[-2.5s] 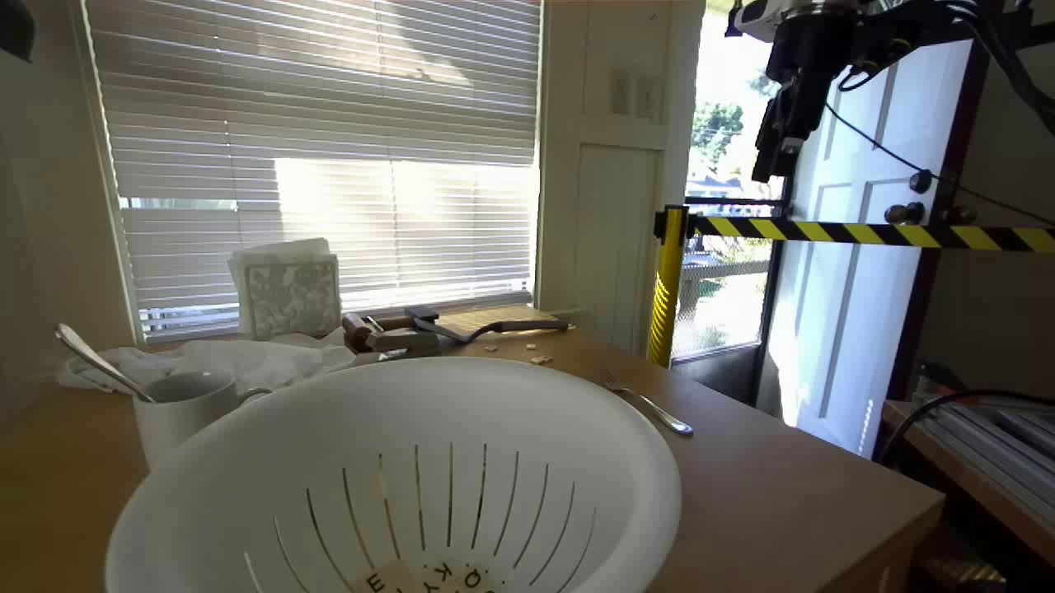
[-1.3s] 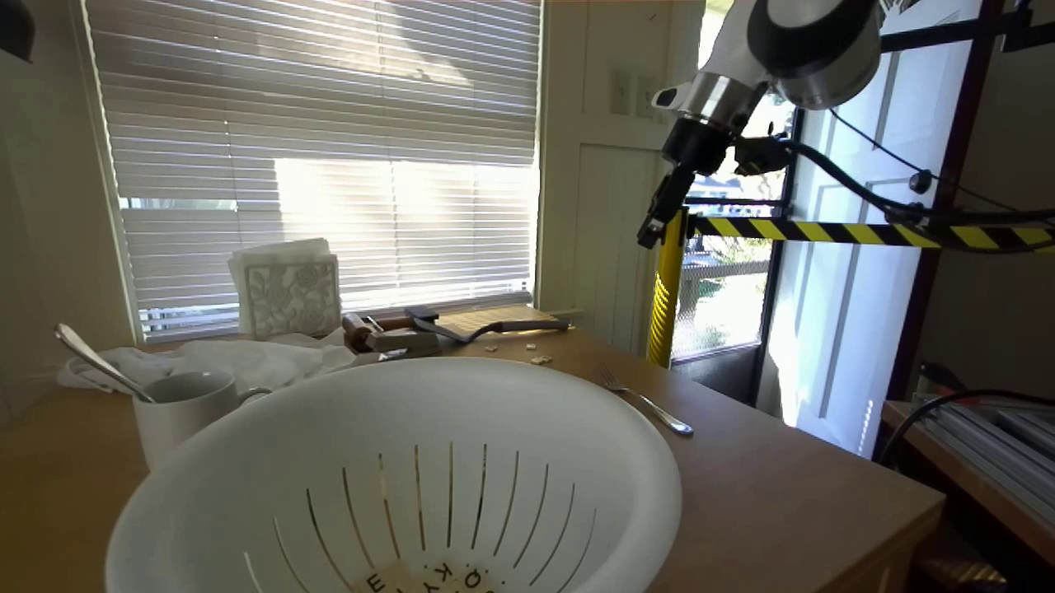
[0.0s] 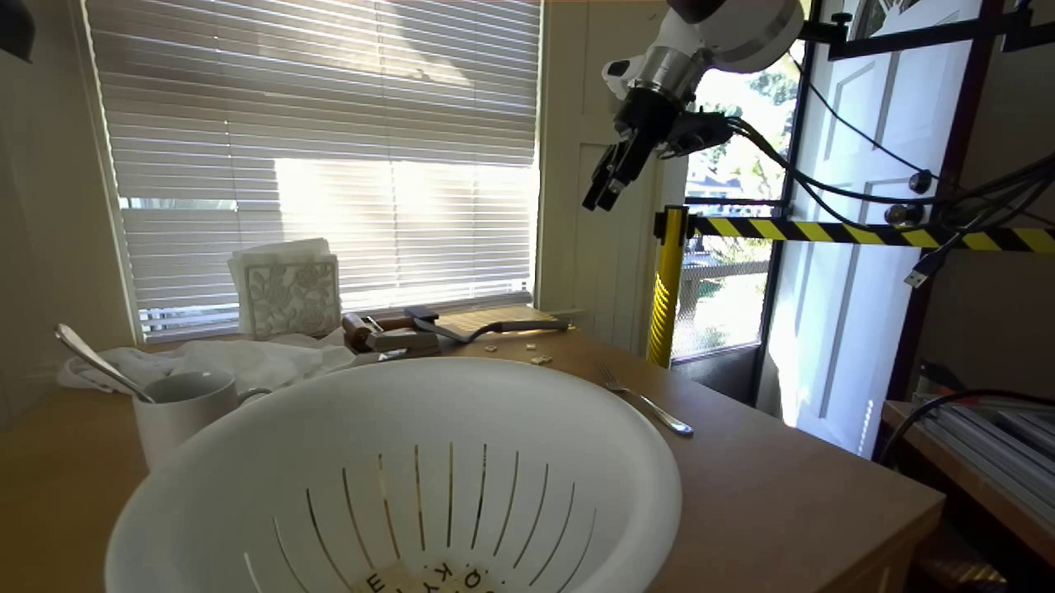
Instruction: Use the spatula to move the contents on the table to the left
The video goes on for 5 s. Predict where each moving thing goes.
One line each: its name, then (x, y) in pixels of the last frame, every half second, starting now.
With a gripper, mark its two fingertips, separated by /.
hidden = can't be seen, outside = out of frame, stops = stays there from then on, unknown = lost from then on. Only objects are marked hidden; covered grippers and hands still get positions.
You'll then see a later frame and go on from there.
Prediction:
gripper: (588, 209)/(603, 209) (564, 234)/(582, 247) (536, 260)/(552, 279) (523, 270)/(540, 287) (517, 281)/(535, 297) (517, 281)/(535, 297) (525, 293)/(543, 307) (528, 308)/(548, 321) (530, 321)/(545, 332) (531, 328)/(537, 332) (529, 312)/(534, 315)

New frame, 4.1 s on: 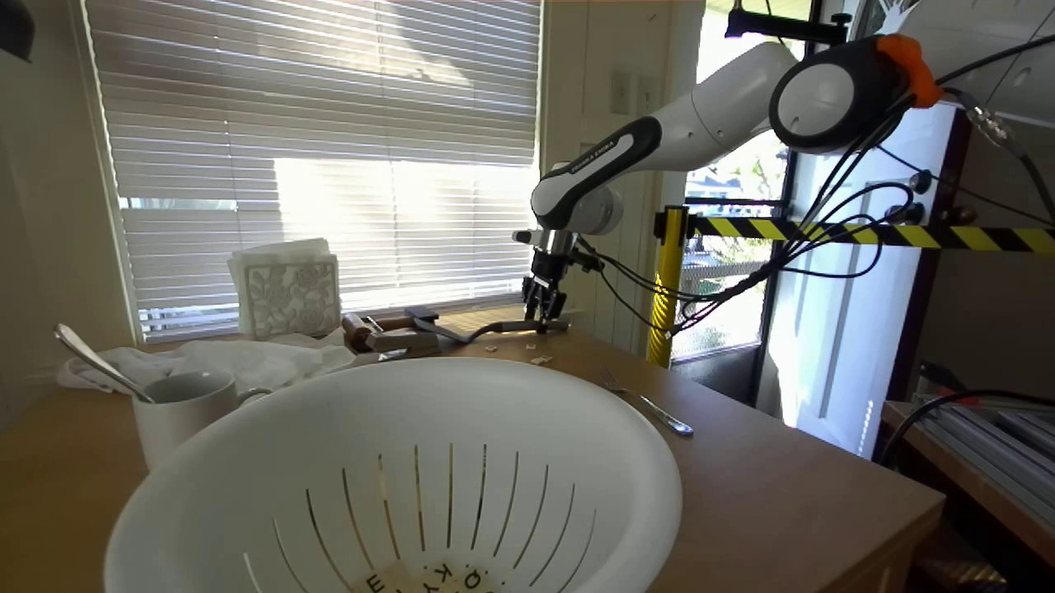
black spatula: (486, 331) (487, 320) (494, 308) (541, 304) (577, 313) (578, 316) (576, 325) (586, 334) (586, 332) (559, 307) (533, 302)
small wooden letter tile: (531, 346) (531, 346) (531, 346) (531, 346) (531, 346) (532, 348) (538, 353) (549, 360) (557, 366) stops
gripper: (531, 325)/(543, 334) (530, 325)/(535, 329) (533, 303)/(538, 306) (580, 287)/(586, 290) (618, 294)/(623, 297) (627, 296)/(632, 300) (613, 296)/(619, 300) (625, 309)/(632, 312) (639, 313)/(647, 316) (605, 283)/(611, 289) (578, 285)/(582, 292)

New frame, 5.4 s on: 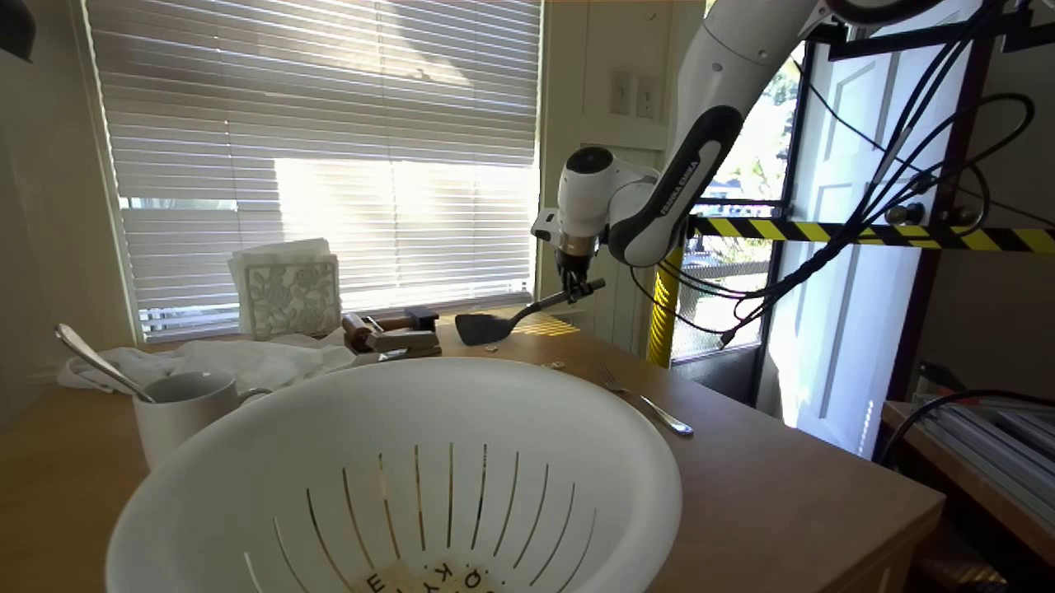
black spatula: (519, 315) (533, 319) (540, 319) (537, 320) (527, 324) (529, 326) (538, 328) (558, 333) (583, 338) (616, 339) (594, 335)
gripper: (567, 293)/(571, 301) (579, 296)/(585, 303) (584, 291)/(591, 297) (590, 283)/(596, 290) (574, 297)/(580, 304) (575, 297)/(582, 304) (574, 297)/(582, 303) (591, 301)/(599, 307) (611, 306)/(621, 311) (634, 317)/(644, 322) (631, 308)/(641, 314)

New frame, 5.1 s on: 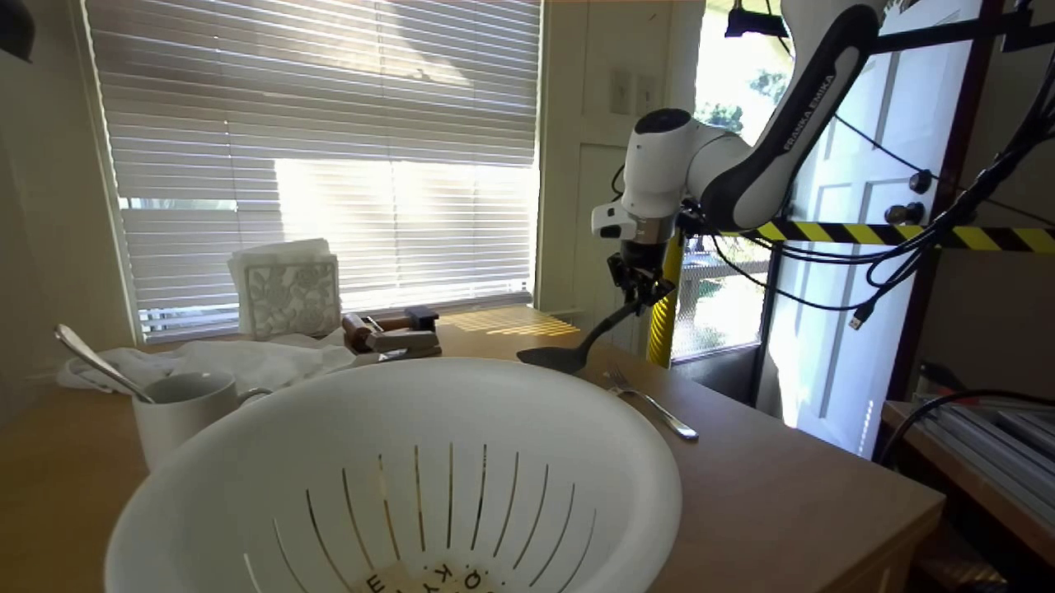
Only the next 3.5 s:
black spatula: (590, 334) (541, 343) (503, 344) (502, 348) stops
gripper: (629, 307)/(638, 313) (596, 332)/(602, 338) (555, 344)/(561, 350) (546, 351)/(552, 357) (538, 338)/(554, 351) (551, 282)/(569, 299) (601, 274)/(609, 288) (681, 293)/(687, 300)

